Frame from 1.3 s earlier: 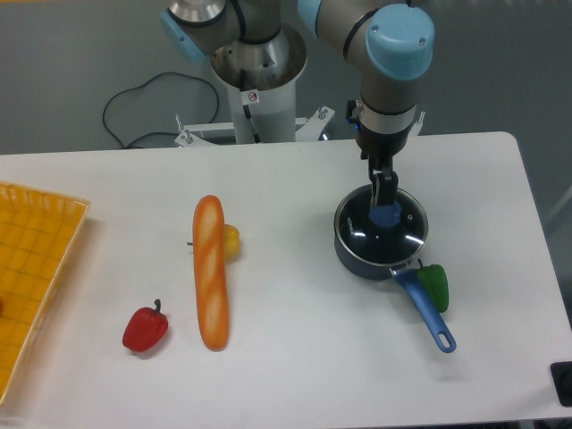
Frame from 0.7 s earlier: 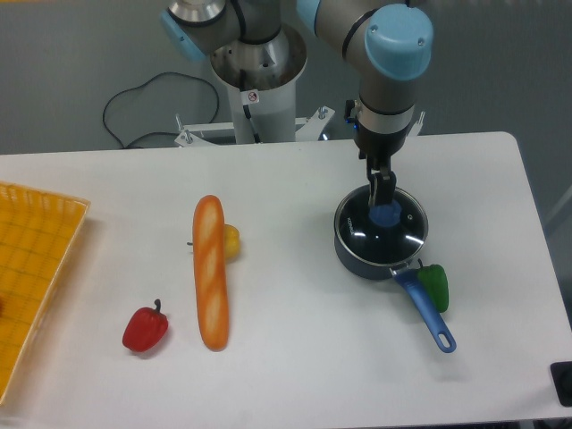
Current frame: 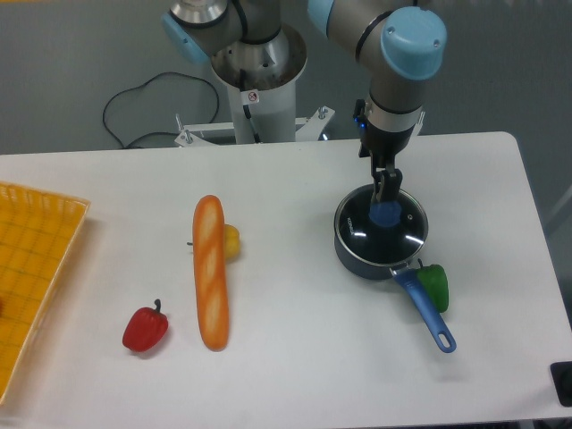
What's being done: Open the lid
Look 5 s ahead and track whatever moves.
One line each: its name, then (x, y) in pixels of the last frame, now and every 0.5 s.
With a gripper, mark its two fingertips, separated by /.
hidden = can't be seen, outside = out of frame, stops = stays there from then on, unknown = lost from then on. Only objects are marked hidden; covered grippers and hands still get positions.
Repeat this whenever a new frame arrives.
gripper: (377, 199)/(365, 157) (367, 211)/(357, 168) (373, 226)/(365, 183) (381, 234)/(373, 191) (391, 237)/(386, 195) (392, 235)/(386, 193) (387, 236)/(381, 194) (387, 234)/(382, 195) (387, 233)/(382, 197) (386, 230)/(382, 201) (385, 228)/(382, 201)

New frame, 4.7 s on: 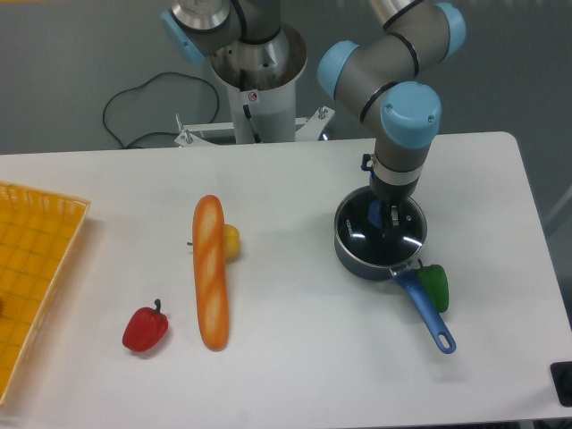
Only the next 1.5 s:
glass pot lid with blue knob: (381, 225) (381, 223) (375, 218) (368, 215)
gripper: (385, 229)/(381, 203) (386, 225)/(382, 199) (383, 220)/(378, 192) (361, 219)/(354, 190)

